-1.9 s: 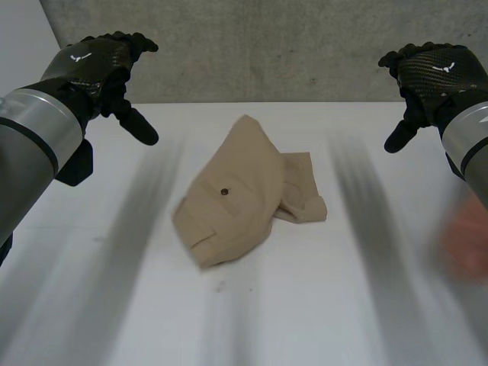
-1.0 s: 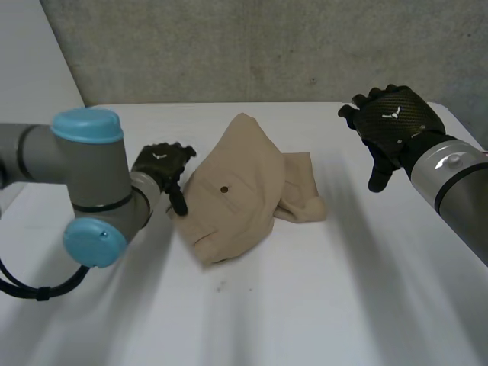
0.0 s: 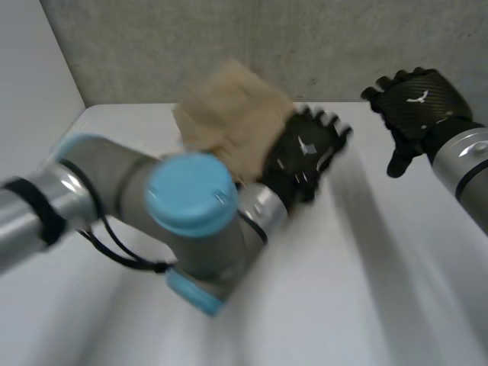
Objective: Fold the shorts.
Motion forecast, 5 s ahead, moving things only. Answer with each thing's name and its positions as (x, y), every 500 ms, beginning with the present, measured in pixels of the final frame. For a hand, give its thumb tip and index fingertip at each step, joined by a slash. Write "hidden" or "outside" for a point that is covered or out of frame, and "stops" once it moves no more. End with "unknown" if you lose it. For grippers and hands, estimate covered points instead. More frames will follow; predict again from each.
khaki shorts: (236, 136) (236, 175) (235, 206) (235, 206) (241, 207) (269, 207) (291, 208) (290, 209) (292, 205) (296, 204) (295, 190)
left robot hand: (311, 198)/(348, 131) (220, 200)/(246, 135) (151, 210)/(170, 148) (165, 247)/(197, 192) (186, 238)/(214, 197) (277, 234)/(306, 176) (336, 222)/(364, 150) (268, 182)/(288, 110) (246, 158)/(266, 87) (265, 172)/(285, 122) (260, 167)/(273, 135)
right robot hand: (393, 173)/(364, 95) (333, 215)/(302, 139) (285, 250)/(255, 176) (294, 259)/(267, 188) (329, 255)/(306, 183) (384, 221)/(371, 148) (415, 204)/(410, 131) (353, 262)/(348, 193) (326, 253)/(324, 220) (332, 234)/(330, 210) (338, 213)/(332, 186)

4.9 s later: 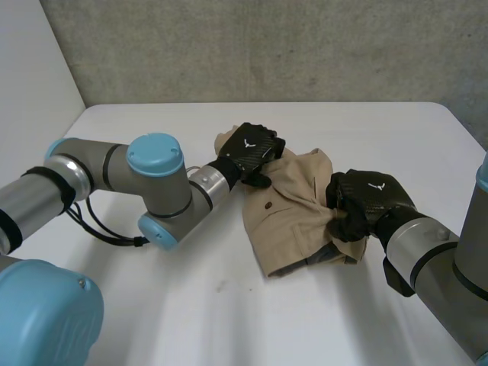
khaki shorts: (296, 203) (291, 140) (248, 154) (258, 197) (257, 199) (256, 201) (256, 202) (255, 203) (248, 219) (240, 235) (215, 201)
left robot hand: (267, 184)/(279, 153) (233, 98)/(247, 65) (195, 169)/(207, 133) (185, 230)/(207, 161) (195, 244)/(207, 191) (204, 255)/(207, 214) (207, 242)/(208, 217) (191, 204)/(192, 184) (173, 223)/(179, 200) (155, 242)/(166, 215) (149, 205)/(161, 177)
right robot hand: (335, 231)/(330, 204) (349, 141)/(339, 111) (329, 149)/(313, 120) (352, 226)/(337, 168) (352, 247)/(342, 193) (352, 261)/(345, 213) (349, 250)/(342, 213) (341, 259)/(333, 211) (351, 252)/(336, 211) (360, 246)/(338, 210) (370, 197)/(348, 166)

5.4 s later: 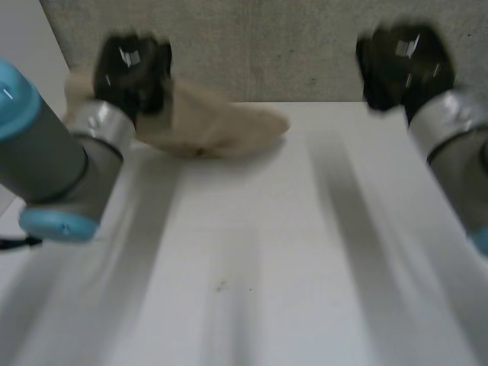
khaki shorts: (174, 116) (171, 175) (182, 191) (188, 193) (215, 207) (231, 213) (233, 207) (235, 201) (235, 202) (234, 204) (242, 228)
left robot hand: (156, 109)/(166, 80) (167, 139)/(182, 102) (158, 114)/(177, 76) (157, 122)/(174, 85) (148, 162)/(164, 127) (147, 192)/(162, 156) (154, 210)/(169, 163) (162, 227)/(176, 171) (156, 247)/(168, 199) (155, 267)/(162, 238) (126, 308)/(146, 267)
right robot hand: (377, 105)/(364, 80) (326, 216)/(306, 154) (297, 239)/(270, 189) (342, 244)/(324, 181) (363, 212)/(343, 165) (369, 200)/(348, 163) (352, 216)/(333, 181) (335, 233)/(319, 198) (338, 236)/(319, 199) (338, 241)/(319, 203) (361, 286)/(328, 249)

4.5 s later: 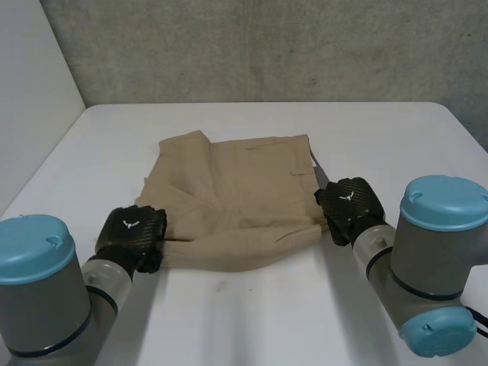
khaki shorts: (234, 204) (242, 228) (247, 218) (251, 191) (253, 194) (253, 194) (290, 202) (319, 209) (288, 207) (290, 206) (292, 208)
left robot hand: (155, 267)/(162, 238) (126, 308)/(146, 267) (145, 246)/(163, 210) (183, 138)/(195, 109) (172, 135)/(189, 73) (168, 208)/(179, 142) (165, 226)/(174, 159) (162, 228)/(171, 159) (168, 218)/(178, 148) (219, 182)/(234, 108) (269, 198)/(292, 137)
right robot hand: (338, 241)/(319, 203) (361, 286)/(328, 249) (345, 247)/(317, 217) (313, 166)/(298, 138) (326, 154)/(308, 98) (348, 216)/(336, 170) (401, 217)/(388, 181) (410, 211)/(395, 184) (259, 220)/(244, 189) (330, 172)/(313, 103) (363, 196)/(355, 133)

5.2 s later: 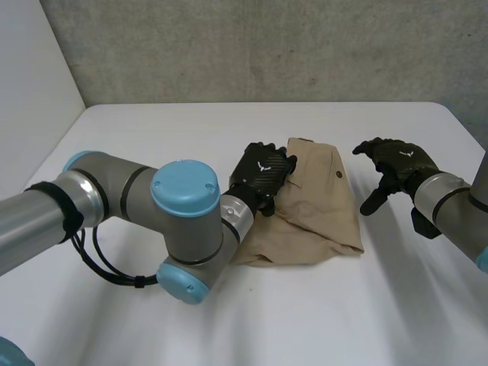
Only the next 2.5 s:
khaki shorts: (292, 208) (291, 209) (280, 213) (273, 217) stops
left robot hand: (269, 212)/(294, 160) (272, 210)/(294, 169) (244, 228)/(261, 193) (224, 242)/(247, 192) (234, 238)/(247, 182) (240, 236)/(246, 176)
right robot hand: (365, 211)/(355, 152) (367, 210)/(356, 151) (330, 222)/(313, 166) (305, 239)/(285, 189) (305, 232)/(288, 182) (305, 227)/(290, 177)

